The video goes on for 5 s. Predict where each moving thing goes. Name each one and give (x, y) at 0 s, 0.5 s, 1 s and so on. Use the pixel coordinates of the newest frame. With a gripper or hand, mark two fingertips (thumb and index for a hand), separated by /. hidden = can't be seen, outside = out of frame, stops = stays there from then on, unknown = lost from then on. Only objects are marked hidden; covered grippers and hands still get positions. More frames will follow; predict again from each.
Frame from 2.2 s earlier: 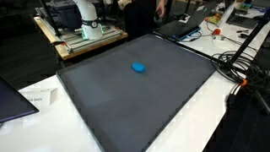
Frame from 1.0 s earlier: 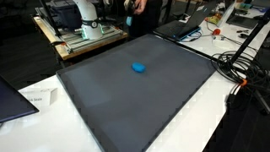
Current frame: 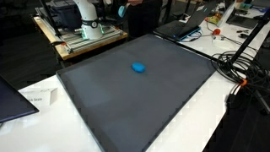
teal measuring scoop: (123, 10) (122, 8) (122, 7) (121, 6) (120, 6) (120, 7) (119, 8) (120, 9) (122, 10) (127, 14) (133, 19)
human hand on the right: (130, 2)/(132, 5) (130, 2)/(132, 4) (131, 1)/(133, 3) (131, 0)/(133, 2) outside (129, 1)/(131, 3) (129, 3)/(132, 6) (142, 10)/(144, 13) (153, 16)/(155, 19) (159, 12)/(160, 15) (165, 8)/(166, 11)
gripper: outside outside (118, 0)/outside (117, 0)/outside (116, 0)/outside (116, 0)/outside outside outside outside (126, 4)/(132, 0) (133, 8)/(139, 5)

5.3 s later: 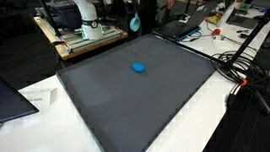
teal measuring scoop: (135, 22) (144, 32) (149, 44) (146, 55) (141, 63) (136, 67) (130, 67) (129, 64) (126, 63) (128, 60) (136, 60)
human hand on the right: (167, 5)/(169, 9) (159, 5)/(160, 9) (157, 3)/(158, 6) (157, 3)/(159, 7) (158, 5)/(159, 10) outside outside outside outside outside outside
gripper: (133, 8)/(139, 5) (143, 17)/(148, 14) (150, 30)/(155, 26) (146, 41)/(152, 38) (142, 48)/(148, 47) (139, 53)/(146, 53) (132, 54)/(140, 55) (134, 51)/(141, 52) (132, 52)/(138, 54) (135, 49)/(141, 53) (145, 44)/(151, 48)

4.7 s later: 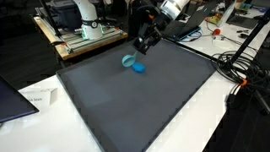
teal measuring scoop: (130, 59) (139, 60) (147, 61) (154, 62) (153, 59) (152, 55) (152, 52) (153, 50) (151, 49) (152, 49) (151, 47)
gripper: (139, 47)/(144, 50) (148, 44)/(153, 48) (155, 48)/(160, 49) (159, 50)/(165, 49) (158, 48)/(163, 46) (155, 43)/(160, 41) (155, 39)/(160, 37) (155, 37)/(159, 34) (153, 36)/(157, 34) (152, 36)/(156, 33) (151, 36)/(155, 32)

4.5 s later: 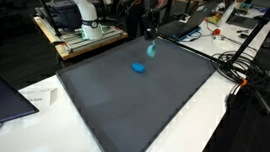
teal measuring scoop: (152, 49) (151, 47) (150, 45) (150, 43) (151, 43) (151, 43) (151, 45) (149, 48) (148, 51) (146, 54) (145, 55)
gripper: (152, 36)/(156, 33) (151, 36)/(155, 32) (147, 33)/(153, 28) (147, 31)/(153, 26) (149, 31)/(154, 25) (145, 34)/(151, 26) (141, 36)/(147, 27) (139, 41)/(145, 32) (138, 49)/(143, 40) (135, 52)/(140, 43) (134, 53)/(140, 45)

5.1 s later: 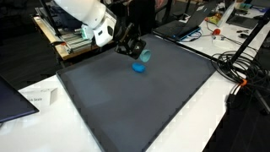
teal measuring scoop: (145, 55) (145, 59) (147, 59) (148, 59) (148, 59) (147, 55) (148, 50) (149, 49) stops
gripper: (135, 54)/(140, 45) (136, 57)/(140, 49) (137, 57)/(141, 48) (138, 57)/(141, 48) (137, 55)/(141, 47) (136, 50)/(140, 43) (138, 43)/(141, 36) (138, 41)/(142, 35) stops

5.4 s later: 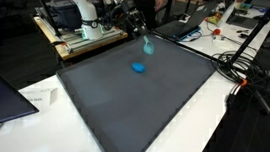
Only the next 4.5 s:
teal measuring scoop: (148, 46) (152, 43) (151, 44) (149, 44) (149, 46) (140, 49) (136, 54) (137, 58) (138, 62) (138, 64)
gripper: (140, 35)/(145, 31) (146, 30)/(151, 27) (146, 32)/(152, 30) (145, 31)/(151, 29) (144, 32)/(150, 30) (138, 35)/(145, 34) (136, 41)/(143, 40) (137, 47)/(144, 46) (139, 51)/(146, 50) (140, 55)/(147, 53)

